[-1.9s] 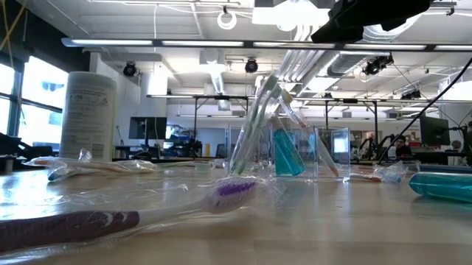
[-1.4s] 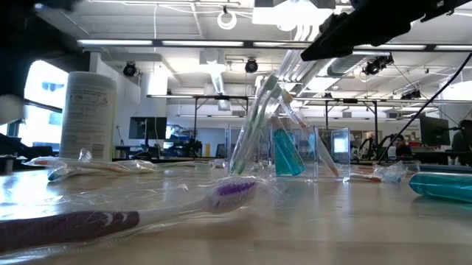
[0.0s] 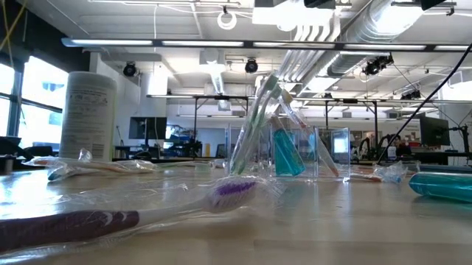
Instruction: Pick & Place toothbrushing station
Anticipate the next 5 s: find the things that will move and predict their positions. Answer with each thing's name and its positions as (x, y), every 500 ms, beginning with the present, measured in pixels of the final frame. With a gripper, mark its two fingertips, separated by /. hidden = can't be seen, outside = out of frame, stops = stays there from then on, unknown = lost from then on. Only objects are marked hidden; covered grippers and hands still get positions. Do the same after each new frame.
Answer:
robot's right gripper: outside outside outside (301, 4)/(295, 7) outside outside outside outside outside stops

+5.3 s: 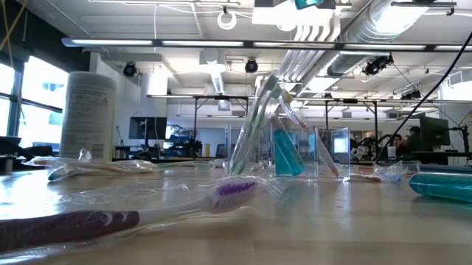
teal mouthwash bottle: (308, 1) (308, 2) hidden hidden hidden hidden (287, 1) (288, 2) (288, 2) (290, 2) (295, 7)

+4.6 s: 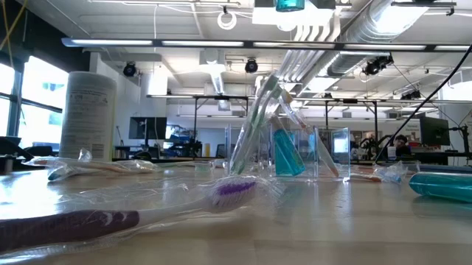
teal mouthwash bottle: (290, 2) (296, 7) (296, 7) (296, 7) (301, 9) (305, 12) (310, 14) (331, 25) (326, 53) (302, 87) (292, 117)
robot's left gripper: outside outside outside outside outside outside outside (260, 0)/outside (240, 9)/outside stops
robot's right gripper: outside outside outside outside outside outside outside (313, 6)/(308, 11) (313, 22)/(309, 28) (285, 61)/(282, 65) (275, 90)/(275, 93)

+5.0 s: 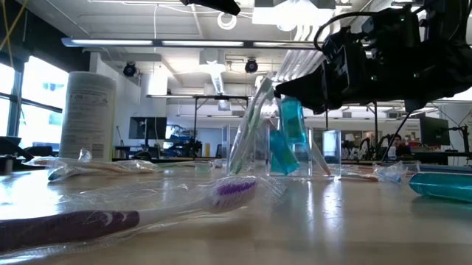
teal mouthwash bottle: (292, 117) (295, 129) (292, 143) (291, 147) stops
wrapped red-orange toothbrush: (91, 165) (91, 165) (91, 165) (91, 165) (91, 165) (91, 165) (91, 165) (91, 165) (91, 165) (98, 162) (128, 92)
robot's left gripper: (239, 11)/outside (239, 12)/outside (239, 12)/outside (239, 12)/outside (239, 12)/outside (163, 65)/(164, 56) (120, 118)/(124, 122) (120, 155)/(130, 156) (105, 176)/(116, 179) (117, 176)/(118, 176) (168, 105)/(168, 105)
robot's right gripper: (275, 90)/(275, 93) (276, 107)/(276, 109) (276, 114)/(277, 118) (276, 110)/(276, 116) (279, 70)/(278, 77) (310, 32)/(303, 42) (327, 28)/(317, 37) stops

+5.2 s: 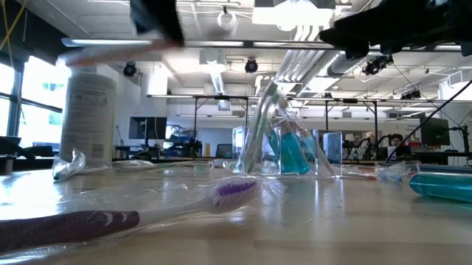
wrapped red-orange toothbrush: (146, 46) (237, 6) (285, 16) (302, 27) (302, 27) (302, 29) (304, 39) (316, 53) (318, 80) (314, 109) (311, 123)
robot's left gripper: (183, 40)/(183, 39) outside outside outside outside outside (310, 14)/(312, 10) (294, 31)/(298, 16) (240, 54)/(240, 40) (217, 67)/(217, 54) (209, 73)/(208, 61)
robot's right gripper: (332, 27)/(320, 35) outside outside outside outside outside outside (313, 18)/(313, 19) (313, 40)/(313, 41) (305, 73)/(305, 73) (296, 92)/(297, 95)

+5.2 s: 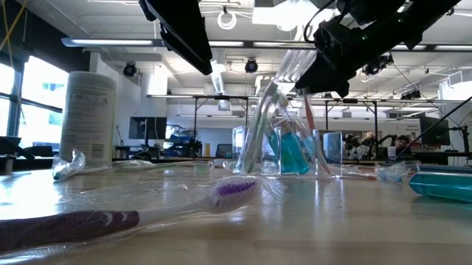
robot's left gripper: (209, 73)/(208, 61) (206, 75)/(205, 63) (174, 97)/(169, 91) (168, 102)/(156, 103) (176, 98)/(159, 103) (167, 105)/(146, 104) (165, 99)/(143, 97) (167, 96)/(144, 93) (169, 95)/(146, 92) (170, 96)/(148, 93) (179, 110)/(157, 114)
robot's right gripper: (295, 88)/(297, 93) (285, 55)/(287, 66) outside outside outside outside outside outside outside outside outside

